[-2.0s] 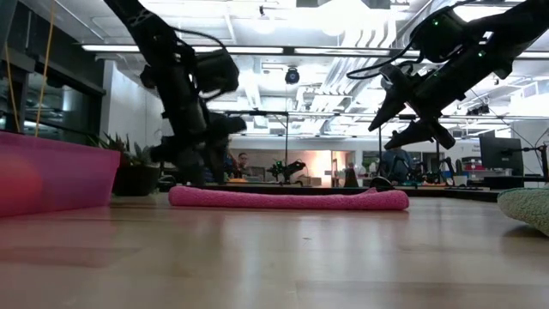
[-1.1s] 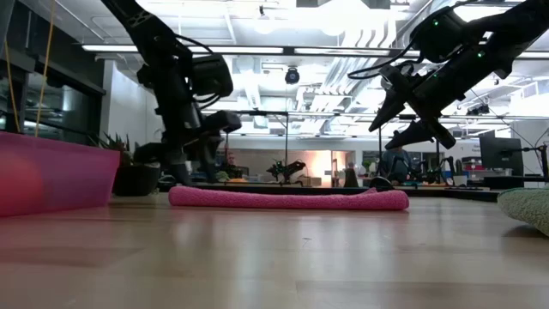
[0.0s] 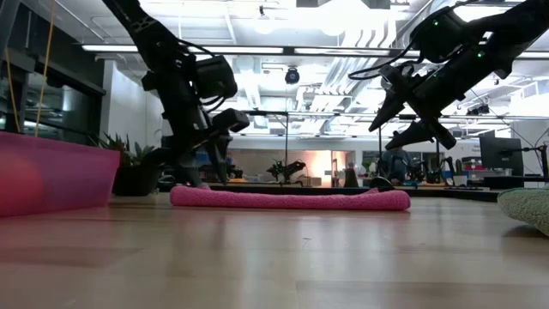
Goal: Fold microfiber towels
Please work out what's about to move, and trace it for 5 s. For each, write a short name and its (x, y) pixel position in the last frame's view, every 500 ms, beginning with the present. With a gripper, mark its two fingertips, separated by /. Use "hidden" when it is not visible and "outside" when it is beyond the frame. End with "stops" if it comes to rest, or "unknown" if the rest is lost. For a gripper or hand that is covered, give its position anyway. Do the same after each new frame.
robot's left gripper: (204, 192)/(224, 183) (231, 187)/(247, 175) (233, 169)/(244, 148) (216, 139)/(227, 127) (194, 186)/(211, 178) (195, 199)/(215, 192) (200, 189)/(219, 182) (202, 189)/(221, 182) (208, 191)/(213, 190) (223, 172)/(223, 172) (235, 179)/(235, 179)

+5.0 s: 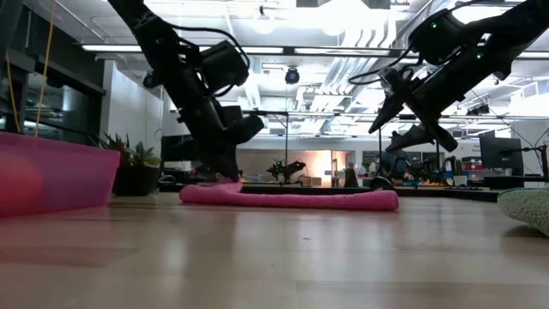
robot's left gripper: (235, 179)/(235, 179) (238, 165)/(238, 165) (235, 170)/(235, 170) (235, 170)/(235, 170) (232, 171)/(232, 171) (230, 172)/(230, 172) (228, 178)/(228, 178) (224, 177)/(227, 177) (226, 150)/(237, 148) (216, 150)/(208, 150) (199, 198)/(186, 202)
robot's right gripper: (369, 133)/(385, 149) (373, 162)/(390, 178) (363, 179)/(379, 193) (371, 191)/(376, 195) (372, 188)/(372, 188) (377, 171)/(377, 171) (379, 173)/(379, 173) (377, 171)/(379, 173) (362, 139)/(375, 154) (359, 112)/(364, 129) (360, 115)/(366, 131)

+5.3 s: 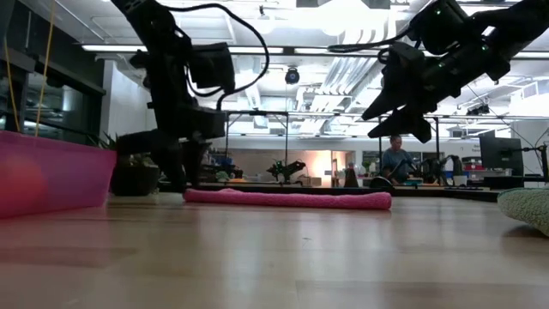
pink microfiber towel: (288, 199) (288, 199) (288, 199) (287, 199) (286, 199) (285, 199) (284, 199) (288, 198) (295, 195) (298, 189) (301, 186)
robot's left gripper: (195, 187)/(183, 192) (196, 189)/(184, 194) (194, 190)/(186, 194) (187, 199)/(187, 199) (185, 200)/(185, 200) (185, 200)/(185, 200) (184, 200)/(184, 200) (171, 203)/(171, 203) (168, 201)/(168, 201) (178, 181)/(178, 181) (191, 177)/(191, 177)
robot's right gripper: (364, 120)/(369, 135) (365, 121)/(370, 136) (366, 121)/(370, 135) (378, 135)/(373, 143) (383, 181)/(368, 181) (376, 191)/(369, 190) (386, 211)/(378, 208) (392, 211)/(392, 210) (406, 181)/(406, 181) (409, 170)/(409, 170) (399, 163)/(399, 163)

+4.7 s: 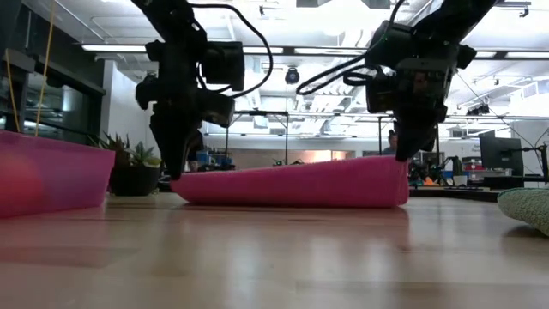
pink microfiber towel: (298, 185) (302, 186) (305, 187) (308, 187) (311, 188) (313, 189) (315, 190) (316, 192) stops
robot's left gripper: (175, 180)/(175, 180) (191, 177)/(191, 177) (214, 172)/(214, 172) (215, 175)/(215, 175) (224, 174)/(224, 174) (224, 174)/(224, 174) (224, 174)/(225, 174) (221, 173)/(225, 173) (212, 169)/(219, 169) (262, 147)/(267, 141) (253, 138)/(257, 132)
robot's right gripper: (402, 162)/(402, 162) (399, 161)/(399, 161) (394, 162)/(394, 162) (396, 166)/(396, 166) (395, 170)/(395, 170) (396, 172)/(396, 172) (395, 172)/(396, 172) (387, 169)/(388, 169) (396, 172)/(411, 175) (412, 178)/(421, 182) (399, 160)/(412, 175)

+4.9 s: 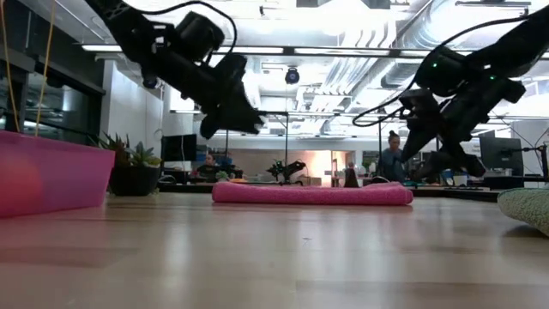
pink microfiber towel: (312, 194) (312, 194) (312, 194) (312, 194) (312, 194) (314, 194) (328, 194) (376, 189) (387, 183) (380, 179) (371, 178)
robot's left gripper: (261, 129)/(265, 121) (212, 171)/(212, 171) (205, 198)/(205, 198) (205, 201)/(205, 201) (206, 201)/(206, 201) (206, 201)/(206, 201) (218, 196)/(218, 196) (245, 188)/(245, 188) (274, 200)/(274, 200) (287, 194)/(287, 194) (291, 191)/(291, 191)
robot's right gripper: (401, 163)/(414, 178) (398, 158)/(410, 174) (398, 159)/(411, 175) (389, 180)/(404, 193) (391, 190)/(406, 203) (386, 194)/(401, 207) (400, 197)/(401, 197) (441, 165)/(441, 165) (433, 150)/(433, 150) (408, 139)/(408, 139) (379, 141)/(379, 141)

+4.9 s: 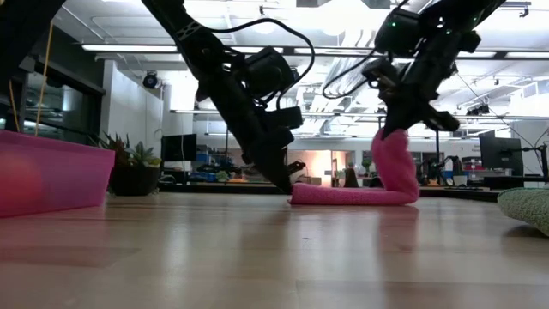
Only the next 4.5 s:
pink microfiber towel: (373, 179) (362, 177) (356, 179) (351, 182) (345, 185) (344, 186) stops
robot's left gripper: (290, 192)/(290, 192) (292, 190)/(292, 190) (294, 189)/(294, 189) (294, 189)/(294, 189) (294, 189)/(294, 189) (293, 188)/(293, 188) (290, 153)/(290, 153) (330, 131)/(330, 131) (341, 163)/(341, 163) (329, 176)/(329, 176)
robot's right gripper: (387, 142)/(387, 142) (364, 138)/(364, 138) (342, 144)/(342, 144) (324, 157)/(324, 157) (322, 161)/(326, 164) (310, 132)/(322, 148) (369, 146)/(377, 155) (382, 172)/(382, 173) (369, 175)/(369, 175) (362, 179)/(362, 179)

